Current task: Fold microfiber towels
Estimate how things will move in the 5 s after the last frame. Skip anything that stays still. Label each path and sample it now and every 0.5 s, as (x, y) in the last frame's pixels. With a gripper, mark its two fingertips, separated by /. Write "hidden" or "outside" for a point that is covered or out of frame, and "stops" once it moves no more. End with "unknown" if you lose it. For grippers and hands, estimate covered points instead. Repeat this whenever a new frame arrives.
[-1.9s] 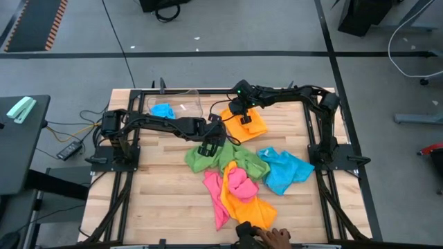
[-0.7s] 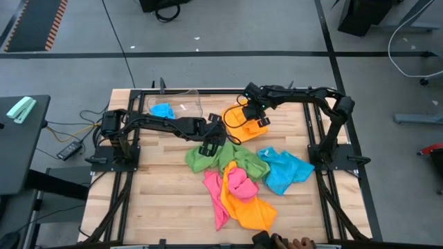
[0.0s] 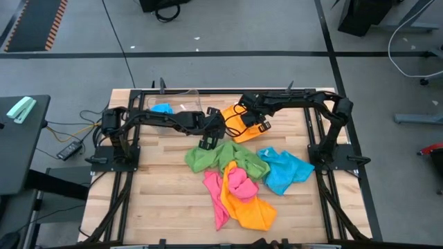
robot's right gripper: (254, 118)/(251, 113) (255, 120)/(253, 115) (248, 113)/(247, 110) (236, 107)/(236, 104) (233, 112)/(232, 109) (233, 111)/(232, 103) (234, 114)/(233, 105) (237, 117)/(235, 105) (248, 125)/(245, 113) (249, 118)/(254, 108) (253, 122)/(258, 113)

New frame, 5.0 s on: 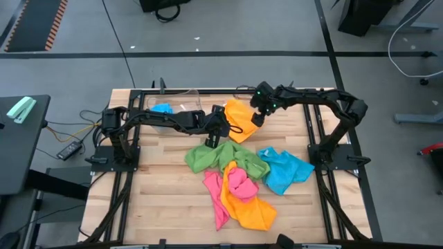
robot's right gripper: (253, 120)/(258, 112) (253, 125)/(254, 114) (256, 128)/(255, 119) (255, 127)/(254, 121) (255, 127)/(255, 121) (254, 123)/(253, 122) (258, 118)/(258, 118) (264, 117)/(264, 116) (268, 120)/(267, 120) (269, 125)/(267, 119) (270, 122)/(271, 113)

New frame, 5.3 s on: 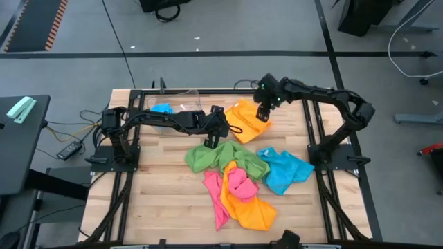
robot's left gripper: (224, 126)/(223, 127) (224, 126)/(224, 127) (224, 126)/(224, 127) (224, 126)/(224, 127) (224, 126)/(223, 127) (223, 126)/(223, 127) (224, 126)/(223, 127) (224, 127)/(224, 128) (223, 136)/(223, 136) (225, 133)/(225, 134) (226, 131)/(226, 132)
robot's right gripper: (257, 113)/(261, 106) (252, 110)/(256, 104) (252, 109)/(256, 104) (259, 116)/(263, 111) (256, 116)/(260, 112) (259, 116)/(260, 115) (262, 107)/(262, 107) (252, 112)/(252, 112) (249, 114)/(249, 114) (247, 115)/(248, 115) (242, 118)/(242, 118)

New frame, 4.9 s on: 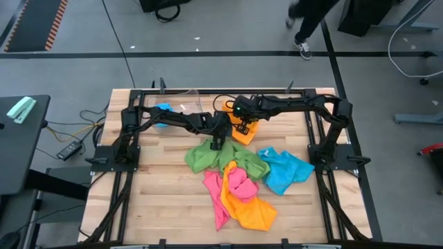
orange microfiber towel: (241, 122) (239, 124) (239, 127) (239, 129) (239, 130) (238, 130) (239, 129) (237, 133) stops
robot's left gripper: (226, 132)/(226, 132) (226, 131)/(225, 132) (225, 132)/(225, 132) (224, 134)/(224, 134) (222, 133)/(222, 135) (217, 134)/(216, 136) (224, 130)/(224, 130) (226, 125)/(226, 126) (224, 125)/(224, 126) (224, 124)/(224, 125) (225, 128)/(225, 129)
robot's right gripper: (243, 117)/(243, 117) (239, 123)/(239, 122) (238, 128)/(238, 128) (238, 132)/(238, 132) (234, 140)/(235, 136) (235, 140)/(236, 136) (237, 133)/(238, 128) (244, 133)/(246, 128) (245, 148)/(246, 143) (242, 134)/(243, 129) (247, 138)/(248, 133)

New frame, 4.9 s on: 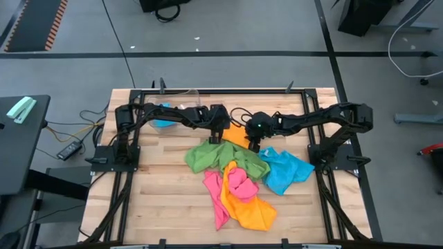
orange microfiber towel: (236, 135) (237, 135) (238, 134) (239, 134) (239, 134) (239, 133) (240, 130) (241, 125) stops
robot's right gripper: (245, 137)/(246, 133) (246, 133)/(248, 128) (252, 140)/(253, 135) (249, 138)/(250, 133) (248, 147)/(249, 141) (248, 155)/(248, 151) (250, 146)/(251, 142) (258, 126)/(259, 123) (263, 115)/(264, 111) (255, 122)/(257, 118) (243, 138)/(242, 130)

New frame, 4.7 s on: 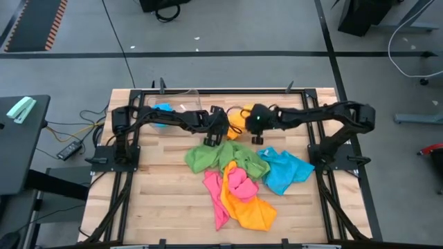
orange microfiber towel: (239, 122) (239, 122) (236, 122) (223, 127) (222, 127) (221, 128) (221, 128) stops
robot's left gripper: (220, 125)/(220, 126) (218, 131)/(217, 132) (212, 130)/(212, 130) (212, 132)/(212, 133) (215, 136)/(215, 136) (214, 140)/(214, 140) (212, 138)/(212, 138) (215, 139)/(215, 139) (215, 146)/(215, 146) (214, 141)/(214, 145) (214, 135)/(216, 141)
robot's right gripper: (247, 128)/(248, 123) (240, 137)/(239, 128) (235, 132)/(234, 129) (225, 125)/(225, 125) (225, 126)/(225, 125) (226, 126)/(226, 125) (224, 126)/(224, 125) (220, 128)/(221, 128) (220, 130)/(220, 130) stops

